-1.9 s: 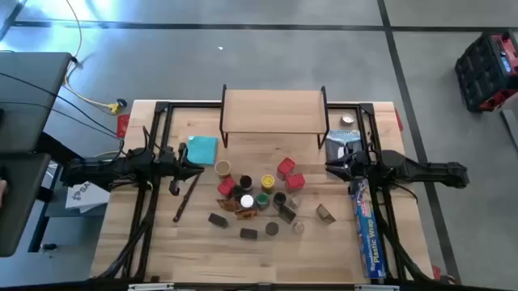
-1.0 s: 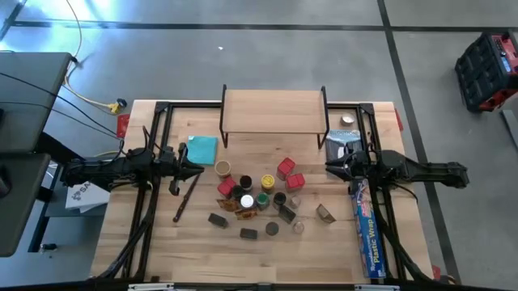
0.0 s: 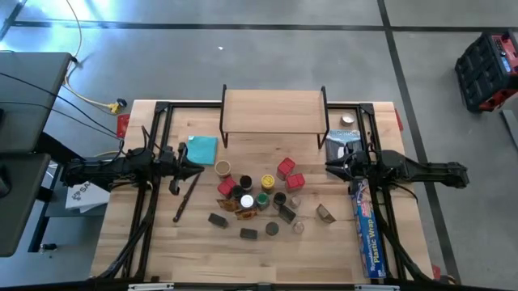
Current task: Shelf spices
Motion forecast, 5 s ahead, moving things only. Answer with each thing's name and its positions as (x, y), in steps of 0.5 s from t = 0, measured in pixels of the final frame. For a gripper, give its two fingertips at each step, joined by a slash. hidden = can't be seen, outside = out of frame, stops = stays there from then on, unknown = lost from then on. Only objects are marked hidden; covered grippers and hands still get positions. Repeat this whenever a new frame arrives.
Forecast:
tan-lidded spice jar: (223, 171) (223, 171) (223, 171) (223, 171) (223, 171) (223, 171) (223, 171) (223, 171) (225, 169) (229, 166) (231, 149)
robot's left gripper: (204, 168)/(204, 170) (204, 169)/(204, 170) (202, 152)/(202, 154) (217, 142)/(218, 144) (227, 146)/(228, 148) (222, 152)/(224, 164) (222, 157)/(226, 174) (222, 160)/(228, 176) (222, 162)/(227, 176) (227, 161)/(231, 174) (231, 143)/(236, 156)

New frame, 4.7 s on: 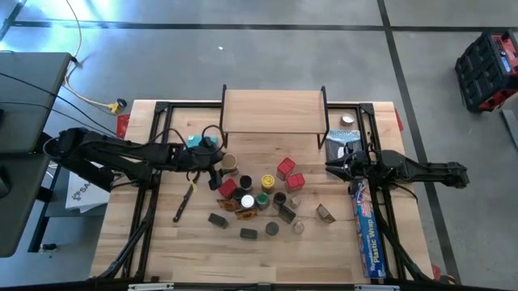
tan-lidded spice jar: (230, 165) (231, 138) (233, 112) (234, 85) stops
robot's left gripper: (229, 155)/(233, 168) (234, 128)/(239, 142) (240, 91)/(245, 105) (231, 76)/(236, 86) (230, 76)/(235, 86) (229, 76)/(235, 88) (230, 64)/(237, 78) (234, 79)/(238, 96) (241, 133)/(244, 149) (246, 169)/(246, 183) (247, 173)/(247, 189)

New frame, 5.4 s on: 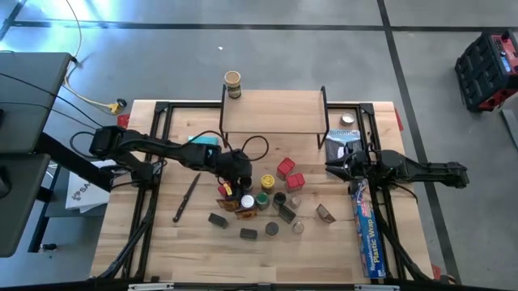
black-lidded purple spice jar: (246, 184) (246, 184) (252, 165) (258, 122) (255, 99) (252, 92) (250, 86) stops
robot's left gripper: (249, 174)/(248, 187) (249, 175)/(248, 185) (255, 155)/(255, 165) (254, 103)/(257, 113) (256, 87)/(259, 96) (251, 77)/(254, 86) (250, 76)/(253, 85) (249, 76)/(253, 85) (247, 75)/(252, 86) (247, 69)/(252, 81) (248, 61)/(251, 75)

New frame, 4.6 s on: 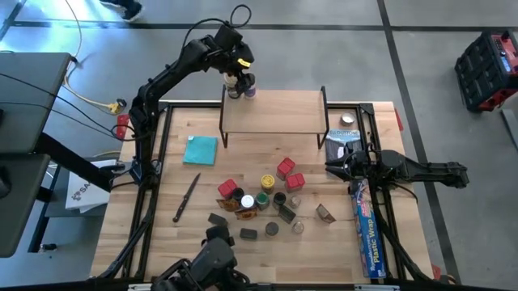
robot's left gripper: (247, 68)/(252, 80) (247, 62)/(251, 77) (242, 121)/(243, 134) (229, 173)/(229, 186) (225, 190)/(225, 202) (227, 193)/(227, 205) (228, 188)/(229, 200) (230, 175)/(233, 186) (220, 169)/(224, 180) (233, 176)/(235, 186) (241, 186)/(239, 197)

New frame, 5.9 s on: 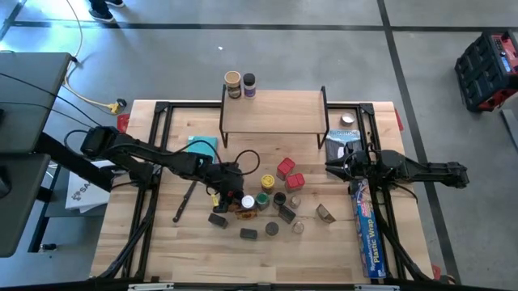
black-lidded reddish-brown spice jar: (238, 197) (238, 197) (240, 190) (248, 156) (253, 118) (253, 107) (254, 108) stops
robot's left gripper: (242, 190)/(240, 202) (241, 189)/(239, 200) (245, 184)/(243, 195) (251, 148)/(250, 160) (253, 105)/(254, 116) (255, 97)/(256, 107) (255, 96)/(256, 107) (256, 97)/(258, 109) (258, 95)/(260, 106) (247, 93)/(249, 104) (238, 114)/(241, 125)

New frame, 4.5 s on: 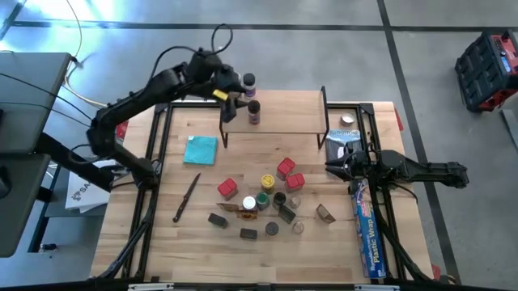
robot's left gripper: (247, 93)/(249, 104) (238, 114)/(241, 125) (231, 118)/(235, 129) (218, 115)/(223, 125) (213, 118)/(218, 129) (210, 123)/(215, 133) (205, 126)/(211, 135) stops
robot's right gripper: (326, 169)/(325, 164) (328, 161)/(327, 158) (329, 142)/(329, 138) (277, 143)/(278, 138) (256, 144)/(257, 138) (259, 118)/(262, 111) (248, 114)/(256, 98) stops

